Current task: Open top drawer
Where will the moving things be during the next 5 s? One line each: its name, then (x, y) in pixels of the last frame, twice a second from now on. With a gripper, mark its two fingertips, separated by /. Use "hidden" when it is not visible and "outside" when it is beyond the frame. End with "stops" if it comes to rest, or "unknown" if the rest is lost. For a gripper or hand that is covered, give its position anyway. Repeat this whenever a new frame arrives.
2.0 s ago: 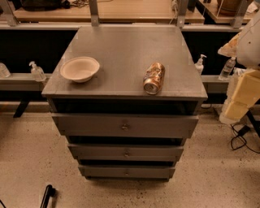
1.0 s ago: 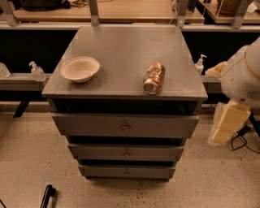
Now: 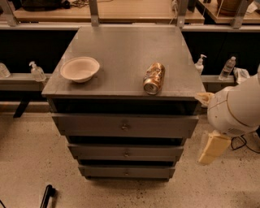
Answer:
robot gripper: (195, 96)/(201, 163) (184, 109)/(189, 174) (170, 116)/(171, 177) (167, 114)/(169, 171) (164, 111)/(166, 165) (163, 109)/(165, 160) (165, 109)/(165, 158) (162, 108)/(164, 157) (160, 108)/(163, 155) (159, 109)/(162, 152) (159, 110)/(160, 147)

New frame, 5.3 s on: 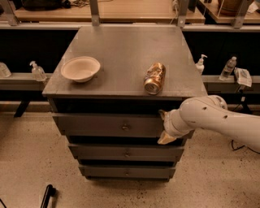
gray wooden drawer: (125, 124) (125, 125) (125, 126) (125, 127) (125, 127) (125, 130) stops
robot gripper: (159, 111)/(159, 143) (159, 114)/(158, 133) (159, 116)/(158, 131) (159, 118)/(159, 133) (159, 119)/(159, 135) (160, 126)/(161, 141) (160, 128)/(161, 143) (161, 129)/(164, 151) (160, 123)/(172, 159) (158, 117)/(178, 163) (160, 130)/(172, 154)

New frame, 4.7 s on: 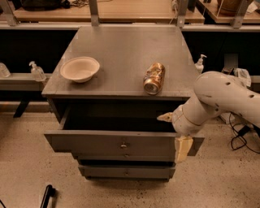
robot gripper: (158, 118)/(178, 162) (161, 132)/(171, 152) (165, 138)/(169, 148) (167, 139)/(171, 146) (169, 141)/(171, 143) (170, 141)/(172, 144) (167, 136)/(172, 143) (167, 138)/(170, 141) (167, 137)/(170, 140) (169, 137)/(171, 141) (171, 139)/(173, 142)

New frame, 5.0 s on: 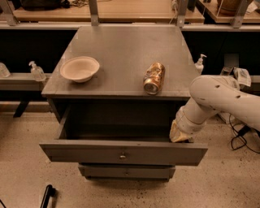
gray wooden drawer: (124, 136) (124, 136) (123, 137) (123, 137) (123, 137) (123, 137) (123, 137) (123, 137) (123, 137) (123, 138) (123, 141)
robot gripper: (171, 139)/(173, 142) (173, 140)/(175, 143) (178, 143)/(180, 146) (182, 144)/(185, 147) (182, 143)/(185, 147) (174, 141)/(176, 144) (167, 141)/(169, 143) (168, 141)/(170, 144) (171, 143)/(173, 145) (178, 144)/(180, 146) (182, 149)/(184, 153)

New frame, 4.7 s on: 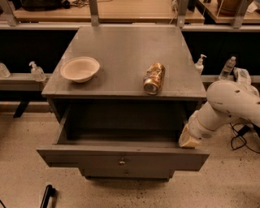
gray wooden drawer: (123, 139) (123, 142) (123, 144) (123, 144) (123, 144) (123, 144) (123, 144) (123, 144) (123, 144) (123, 150) (123, 152)
robot gripper: (179, 144)/(181, 147) (183, 152)/(185, 155) (184, 155)/(186, 159) (184, 156)/(186, 159) (184, 156)/(186, 159) (184, 156)/(186, 159) (184, 156)/(186, 159) (184, 156)/(186, 159) (184, 156)/(186, 159) (182, 144)/(190, 171) (182, 137)/(193, 176)

